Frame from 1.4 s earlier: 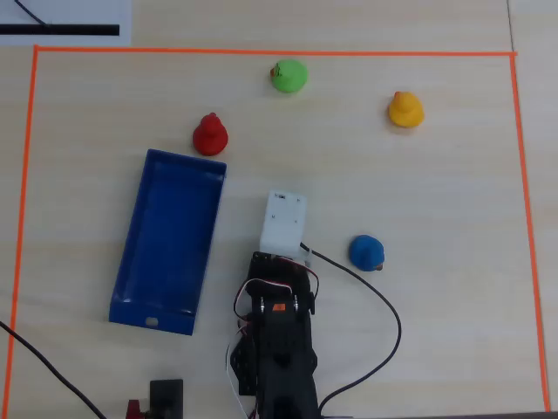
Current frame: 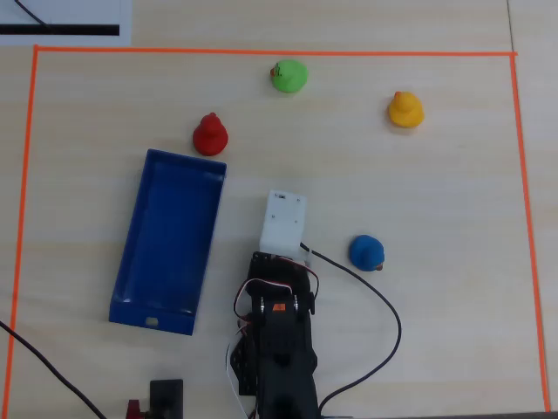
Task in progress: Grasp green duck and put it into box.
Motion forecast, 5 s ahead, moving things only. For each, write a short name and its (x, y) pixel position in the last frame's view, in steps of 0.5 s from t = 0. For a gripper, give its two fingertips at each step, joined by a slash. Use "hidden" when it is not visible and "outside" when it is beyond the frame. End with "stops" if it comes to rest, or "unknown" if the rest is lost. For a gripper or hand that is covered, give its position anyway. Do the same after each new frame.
gripper: (274, 259)/(274, 259) (273, 259)/(270, 258) (302, 142)/(290, 139) (327, 44)/(284, 40) (292, 47)/(251, 49) (292, 62)/(253, 63) (314, 57)/(276, 53) (311, 61)/(274, 57) (310, 59)/(273, 55) (302, 59)/(265, 56) (300, 65)/(265, 62)

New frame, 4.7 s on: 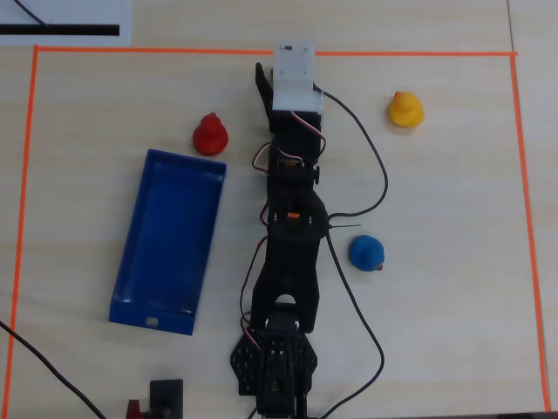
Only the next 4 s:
green duck: (289, 76) (289, 76) hidden hidden (193, 185) (181, 241) (178, 250) stops
gripper: (301, 60)/(265, 57) (299, 67)/(267, 65) (295, 67)/(290, 66) (223, 66)/(218, 64) (176, 171)/(170, 169) (215, 227)/(185, 218) (237, 190)/(236, 190) (253, 205)/(253, 205) (262, 259)/(262, 259)

